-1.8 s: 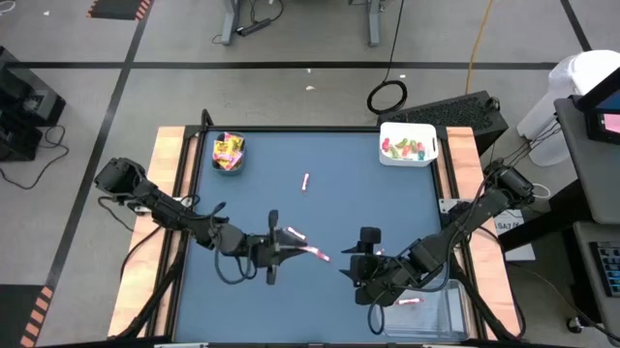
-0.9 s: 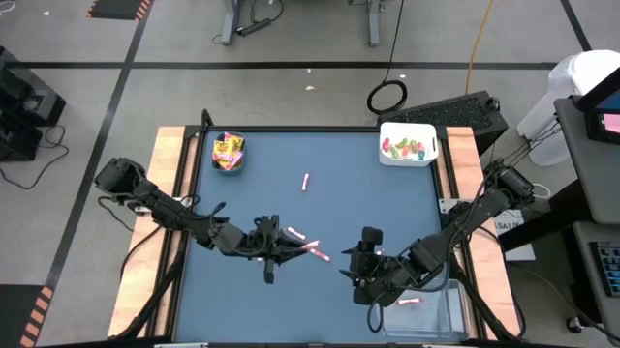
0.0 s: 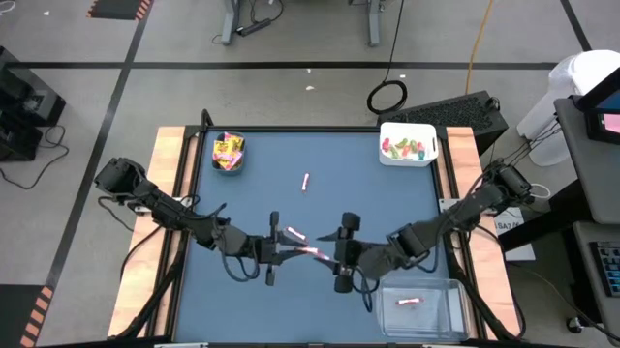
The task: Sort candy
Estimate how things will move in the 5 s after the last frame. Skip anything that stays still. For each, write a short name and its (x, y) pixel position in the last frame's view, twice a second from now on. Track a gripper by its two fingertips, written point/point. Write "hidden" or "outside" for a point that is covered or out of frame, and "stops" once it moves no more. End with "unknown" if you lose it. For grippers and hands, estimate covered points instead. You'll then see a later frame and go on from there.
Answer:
pink wrapped candy roll: (306, 249) (306, 249) (306, 250) (306, 250) (306, 250) (327, 260) (368, 280) (402, 298) hidden hidden (407, 311)
robot's left gripper: (307, 247)/(306, 252) (306, 248)/(306, 252) (306, 248)/(306, 253) (306, 248)/(306, 253) (306, 244)/(306, 251) (302, 240)/(301, 264) (296, 236)/(296, 259) (285, 232)/(288, 253) (283, 235)/(287, 255) (282, 242)/(285, 262) (266, 243)/(271, 262)
robot's right gripper: (315, 257)/(318, 240) (313, 260)/(314, 246) (308, 256)/(308, 249) (308, 253)/(308, 252) (309, 254)/(309, 251) (323, 260)/(323, 257) (371, 287)/(371, 285) (407, 300)/(408, 298) (410, 303)/(411, 300) (413, 307)/(415, 297) (400, 308)/(401, 297)

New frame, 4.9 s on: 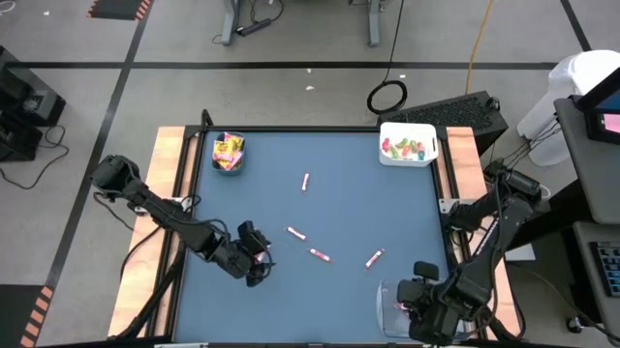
pink wrapped candy roll: (261, 255) (263, 253) (266, 249) (271, 245) (277, 240) (284, 239) (289, 237) (291, 235) (294, 233) (296, 235) (297, 245)
robot's left gripper: (271, 245)/(275, 264) (260, 244)/(267, 262) (264, 248)/(269, 257) (266, 246)/(267, 249) (281, 236)/(281, 240) (296, 238)/(297, 242) (298, 233)/(298, 235) (299, 231)/(298, 233) (298, 230)/(299, 234) (298, 233)/(299, 236) (300, 243)/(301, 247)
robot's right gripper: (407, 311)/(408, 299) (376, 279)/(378, 268) (360, 250)/(365, 240) (340, 245)/(346, 237) (324, 261)/(326, 251) (325, 265)/(327, 255) (337, 271)/(339, 260) (338, 270)/(340, 259) (334, 264)/(338, 254) (323, 255)/(328, 246) (315, 264)/(320, 253)

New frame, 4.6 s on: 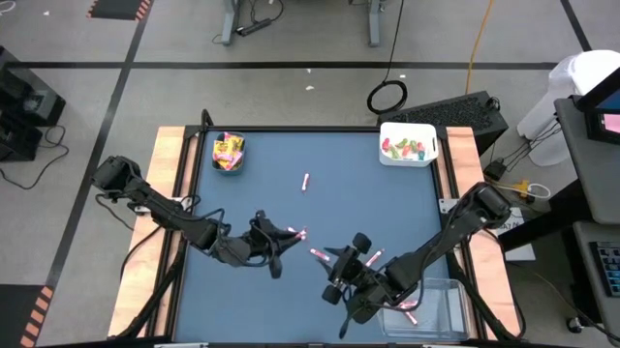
pink wrapped candy roll: (296, 236) (297, 248) (296, 256) (295, 257) (295, 256) (299, 258) (345, 279) (389, 299) (401, 304) (408, 308) (408, 309)
robot's left gripper: (299, 235)/(300, 238) (301, 247)/(302, 251) (300, 257)/(299, 261) (297, 256)/(297, 260) (296, 256)/(296, 260) (296, 246)/(297, 261) (295, 249)/(293, 273) (294, 249)/(293, 273) (294, 246)/(293, 271) (298, 242)/(299, 264) (300, 243)/(300, 266)
robot's right gripper: (319, 258)/(325, 249) (313, 264)/(318, 251) (305, 269)/(308, 253) (299, 264)/(301, 253) (298, 258)/(299, 255) (301, 258)/(302, 255) (338, 272)/(338, 270) (397, 302)/(397, 299) (418, 311)/(418, 308) stops

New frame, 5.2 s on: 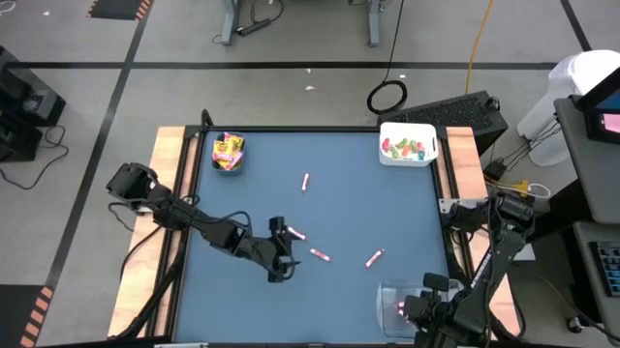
robot's left gripper: (300, 241)/(300, 263) (303, 239)/(300, 261) (298, 229)/(295, 245) (293, 224)/(291, 236) (297, 227)/(295, 239) (296, 236)/(295, 238) (301, 229)/(301, 233) (298, 225)/(297, 229) stops
robot's right gripper: (419, 312)/(420, 305) (416, 311)/(417, 301) (384, 299)/(385, 289) (360, 287)/(363, 277) (345, 283)/(347, 274) (345, 282)/(347, 273) (345, 285)/(348, 276) (347, 282)/(348, 273) (344, 276)/(345, 267) stops

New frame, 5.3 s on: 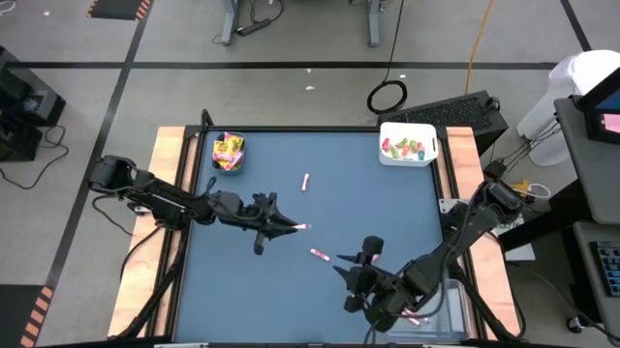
pink wrapped candy roll: (299, 226) (297, 232) (294, 235) (291, 232) (290, 231) (290, 232) (299, 236) (330, 260) (365, 291) (387, 300) (409, 308)
robot's left gripper: (298, 227)/(297, 231) (297, 230)/(296, 234) (294, 232)/(294, 236) (293, 231)/(292, 235) (292, 231)/(292, 234) (292, 231)/(292, 235) (293, 225)/(292, 241) (293, 229)/(288, 255) (293, 229)/(288, 255) (294, 229)/(289, 254) (301, 232)/(297, 258)
robot's right gripper: (335, 266)/(338, 256) (319, 252)/(322, 243) (307, 242)/(310, 232) (298, 241)/(301, 227) (294, 239)/(297, 227) (293, 234)/(294, 231) (297, 235)/(298, 233) (335, 257)/(335, 254) (385, 306)/(385, 303) (426, 309)/(426, 306) (425, 314)/(426, 310)

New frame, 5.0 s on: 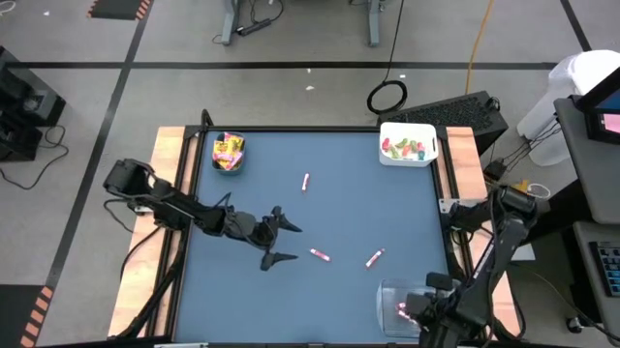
pink wrapped candy roll: (320, 255) (320, 255) (320, 255) (320, 255) (320, 256) (320, 257) (321, 253) (322, 247) (322, 241) (323, 236) (323, 236)
robot's left gripper: (301, 232)/(297, 258) (313, 240)/(309, 264) (313, 244)/(309, 268) (319, 247)/(314, 266) (322, 252)/(317, 270) (320, 256)/(318, 262) (320, 256)/(319, 259) (324, 249)/(323, 253) (324, 240)/(323, 243) (324, 237)/(324, 240) (325, 233)/(324, 237)
robot's right gripper: (425, 314)/(426, 310) (425, 320)/(427, 308) (407, 321)/(409, 309) (382, 299)/(383, 285) (370, 290)/(372, 278) (369, 294)/(370, 281) (366, 295)/(368, 282) (345, 279)/(347, 267) stops

